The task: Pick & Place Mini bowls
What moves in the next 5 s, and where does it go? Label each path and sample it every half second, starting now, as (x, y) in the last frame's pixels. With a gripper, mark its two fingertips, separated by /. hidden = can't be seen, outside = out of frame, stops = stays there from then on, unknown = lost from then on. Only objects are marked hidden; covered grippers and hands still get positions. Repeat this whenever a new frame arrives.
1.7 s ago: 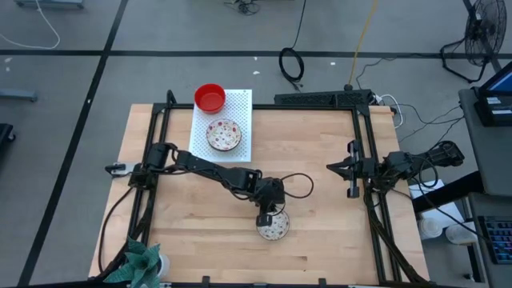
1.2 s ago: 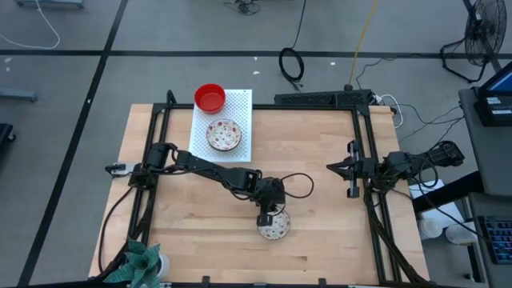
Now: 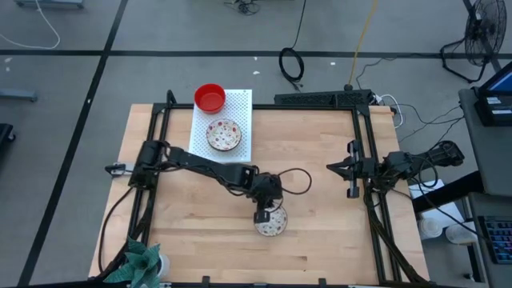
white floral mini bowl: (270, 220) (251, 211) (232, 201) (217, 189) (217, 167) (217, 144) (219, 126) (226, 126) (228, 127) stops
robot's left gripper: (274, 206)/(274, 206) (258, 195)/(258, 195) (236, 181)/(236, 182) (210, 175)/(210, 176) (194, 155)/(194, 156) (192, 141)/(192, 142) (211, 113)/(212, 113) (215, 117)/(215, 117) (217, 117)/(217, 117) (217, 118)/(218, 118) (217, 124)/(217, 125)

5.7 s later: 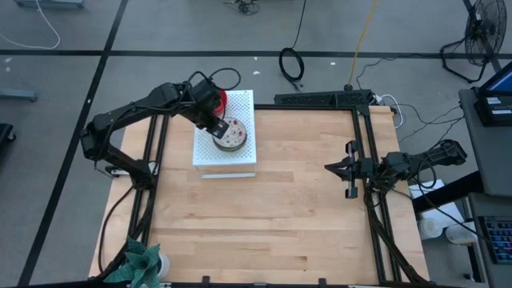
robot's left gripper: (216, 127)/(219, 129) (217, 123)/(219, 124) (199, 112)/(200, 115) (184, 128)/(185, 131) (194, 149)/(194, 153) (199, 164)/(199, 167) stops
robot's right gripper: (326, 166)/(326, 166) (326, 166)/(326, 166) (326, 166)/(326, 166) (326, 166)/(326, 166) (326, 166)/(326, 166) (325, 167)/(325, 167) (320, 178)/(320, 178) stops

